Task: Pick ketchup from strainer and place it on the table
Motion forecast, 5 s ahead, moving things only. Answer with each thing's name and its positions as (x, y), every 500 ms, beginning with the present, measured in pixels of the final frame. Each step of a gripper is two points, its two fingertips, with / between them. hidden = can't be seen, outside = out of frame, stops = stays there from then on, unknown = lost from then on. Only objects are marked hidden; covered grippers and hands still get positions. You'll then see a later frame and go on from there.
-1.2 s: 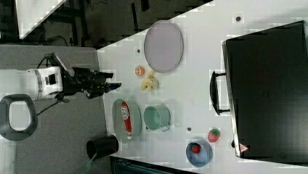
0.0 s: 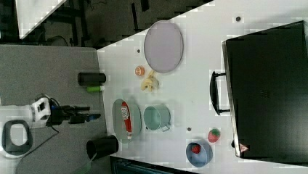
red ketchup bottle: (127, 119) (127, 119) (127, 119) (127, 119) (124, 120) (120, 122) (116, 121) (110, 111) (104, 101) (120, 96) (148, 95)
black robot gripper: (90, 109)/(101, 116) (94, 114)/(104, 117) (100, 119)/(109, 118) (118, 119)/(126, 118) (120, 120)/(128, 119) (118, 121)/(126, 121) (114, 120)/(123, 120) (108, 110)/(117, 109) (101, 99)/(111, 99) (118, 95)/(128, 94) (146, 94)/(156, 93)

